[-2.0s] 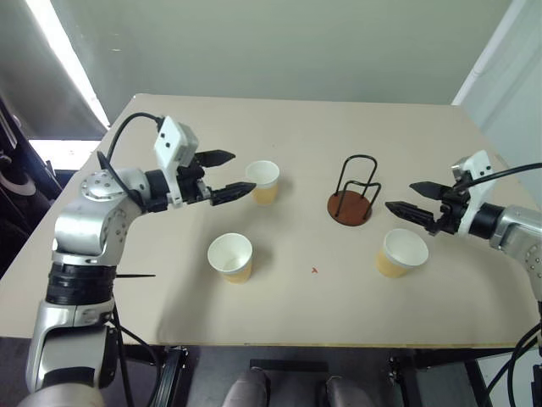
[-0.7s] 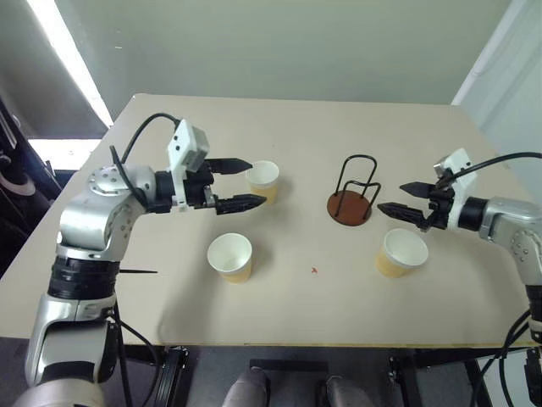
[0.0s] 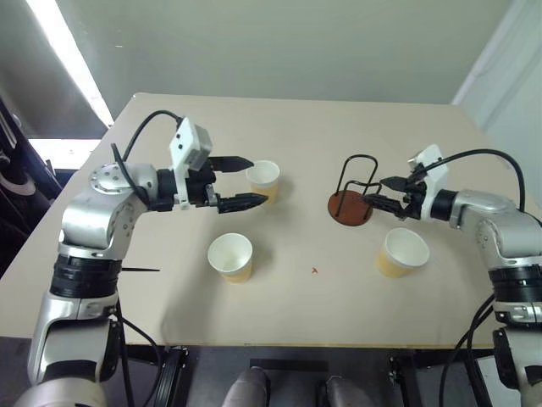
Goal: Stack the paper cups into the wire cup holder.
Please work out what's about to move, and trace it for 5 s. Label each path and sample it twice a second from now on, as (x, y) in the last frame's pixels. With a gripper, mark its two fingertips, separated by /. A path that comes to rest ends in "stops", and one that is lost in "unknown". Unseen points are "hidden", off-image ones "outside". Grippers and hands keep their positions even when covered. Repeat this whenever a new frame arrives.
wire cup holder with wooden base: (353, 196) (347, 193) (329, 205) (313, 243) (313, 251) stops
left gripper: (254, 165)/(268, 198) (261, 172)/(274, 207) (257, 188)/(264, 225) (261, 223)/(257, 265) (262, 218)/(260, 258) (259, 215)/(258, 258) (246, 207)/(246, 257) (230, 228)/(229, 278) (226, 237)/(221, 285) (228, 247)/(220, 293) (236, 250)/(227, 293)
right gripper: (379, 181)/(362, 197) (366, 180)/(362, 184) (347, 192)/(344, 199) (331, 230)/(328, 237) (331, 233)/(328, 260) (334, 234)/(331, 270) (339, 216)/(338, 255) (340, 203)/(344, 247) (350, 192)/(354, 236) stops

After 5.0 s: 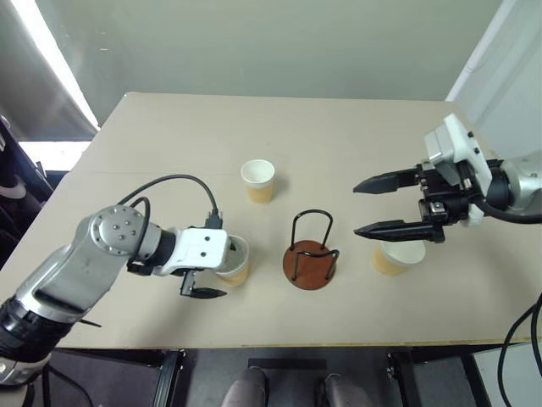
yellow and white paper cup: (228, 259) (235, 259) (234, 250) (253, 216) (288, 182) (310, 204) (319, 222) (324, 248) stops
yellow and white paper cup: (258, 181) (258, 181) (258, 181) (259, 181) (260, 181) (262, 181) hidden hidden hidden (269, 180) (269, 180)
left gripper: (236, 250)/(227, 293) (238, 267)/(238, 281) (235, 258)/(237, 267) (251, 220)/(255, 231) (283, 181)/(288, 197) (307, 204)/(310, 217) (317, 220)/(316, 234) (334, 220)/(318, 245) (308, 195)/(295, 233) (283, 179)/(275, 225) (277, 181)/(270, 228)
right gripper: (352, 190)/(353, 231) (354, 191)/(353, 231) (357, 187)/(355, 227) (367, 189)/(364, 229) (381, 198)/(379, 238) (395, 187)/(387, 239) (411, 159)/(398, 218) (411, 159)/(395, 217) (411, 206)/(400, 256) (410, 239)/(404, 282) (411, 245)/(407, 276)

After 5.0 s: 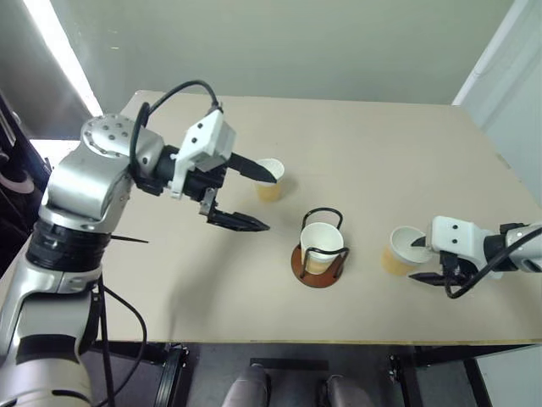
yellow and white paper cup: (408, 251) (407, 247) (398, 215) (369, 188) (345, 212) (340, 222) (325, 239) (321, 243) stops
left gripper: (277, 181)/(270, 228) (271, 186)/(265, 231) (259, 192)/(253, 236) (253, 195)/(246, 238) (255, 192)/(247, 236) (256, 192)/(248, 236) (257, 192)/(249, 236) (257, 174)/(251, 215) (263, 170)/(254, 205) (265, 170)/(255, 199) (267, 172)/(259, 198)
right gripper: (411, 245)/(407, 276) (411, 253)/(404, 262) (403, 223)/(394, 234) (377, 200)/(368, 213) (352, 223)/(347, 237) (345, 230)/(346, 245) (331, 206)/(339, 247) (347, 143)/(343, 191) (359, 127)/(350, 174) (364, 128)/(355, 174) (368, 131)/(357, 176)

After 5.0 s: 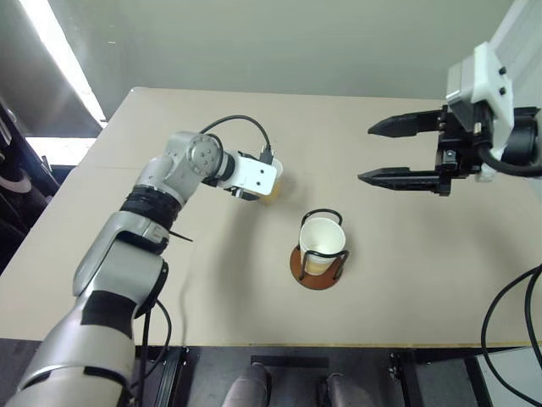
yellow and white paper cup: (267, 180) (265, 169) (288, 169) (306, 188) (321, 195) (324, 210) (325, 223) (326, 235) stops
left gripper: (267, 172)/(259, 198) (263, 176)/(263, 186) (281, 176)/(286, 188) (295, 190)/(300, 205) (311, 196)/(314, 212) (316, 209)/(318, 226) (320, 220)/(316, 235) (335, 201)/(322, 230) (322, 172)/(305, 212) (259, 188)/(235, 211) (196, 203)/(165, 211)
right gripper: (368, 131)/(357, 176) (387, 142)/(376, 181) (399, 168)/(393, 209) (415, 165)/(409, 212) (416, 163)/(406, 211) (422, 154)/(410, 204) (432, 149)/(419, 199) (435, 148)/(419, 194) (440, 154)/(419, 188) (456, 182)/(431, 196) (473, 209)/(442, 204)

